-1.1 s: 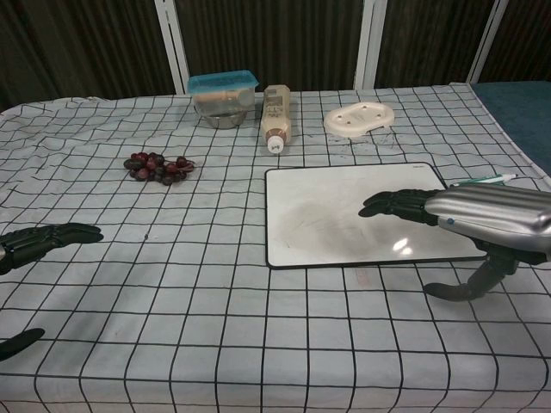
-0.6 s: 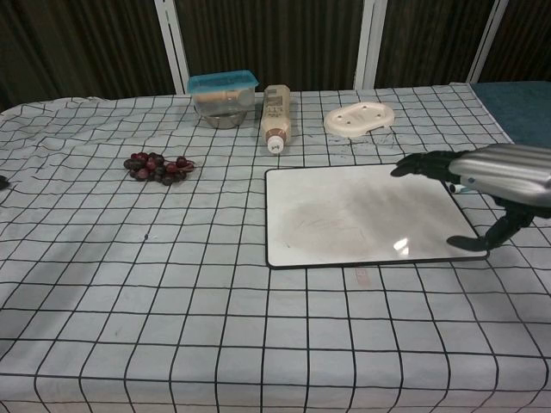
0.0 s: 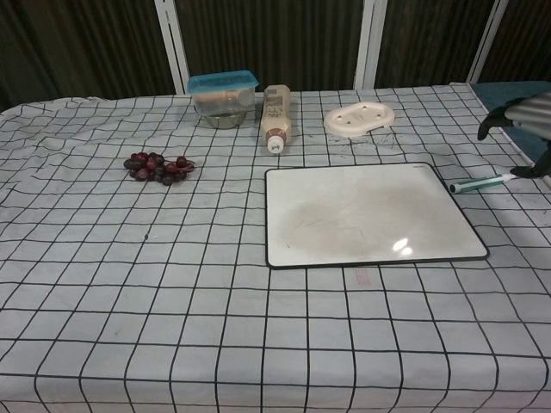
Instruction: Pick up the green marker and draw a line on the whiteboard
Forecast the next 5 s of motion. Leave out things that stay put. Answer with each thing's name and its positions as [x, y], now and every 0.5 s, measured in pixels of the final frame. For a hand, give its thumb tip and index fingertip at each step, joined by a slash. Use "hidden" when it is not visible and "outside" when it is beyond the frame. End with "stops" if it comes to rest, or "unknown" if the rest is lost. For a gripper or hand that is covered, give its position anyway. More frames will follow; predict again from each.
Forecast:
green marker: [482, 182] [482, 182] [483, 183] [486, 186] [488, 187] [484, 182] [453, 171] [391, 167] [378, 170] [389, 171] [411, 171]
right robot hand: [511, 171]/[480, 138] [486, 189]/[469, 169] [475, 193]/[467, 180] [476, 194]/[472, 183] [478, 196]/[474, 185] [474, 190]/[470, 179] [443, 174]/[440, 163] [380, 163]/[383, 155] [367, 166]/[370, 157] [378, 168]/[380, 159] [399, 168]/[402, 159]

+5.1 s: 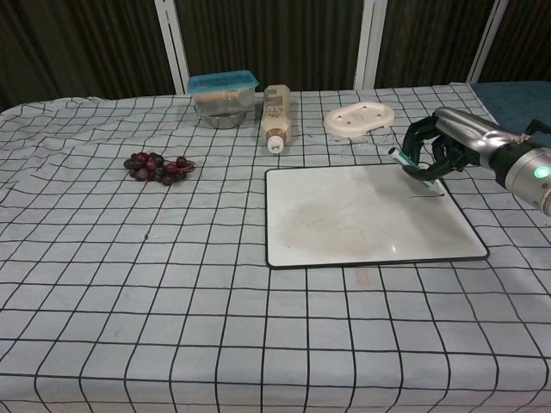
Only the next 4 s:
green marker: [416, 171] [408, 160] [382, 182] [386, 184] [403, 186] [424, 183] [435, 172] [519, 167] [545, 200]
right robot hand: [404, 168]/[407, 159] [398, 157]/[401, 148] [371, 179]/[374, 169] [375, 183]/[377, 172] [391, 183]/[394, 173] [412, 180]/[415, 170] [425, 170]/[428, 161] [509, 174]/[505, 160] [544, 206]/[538, 192]

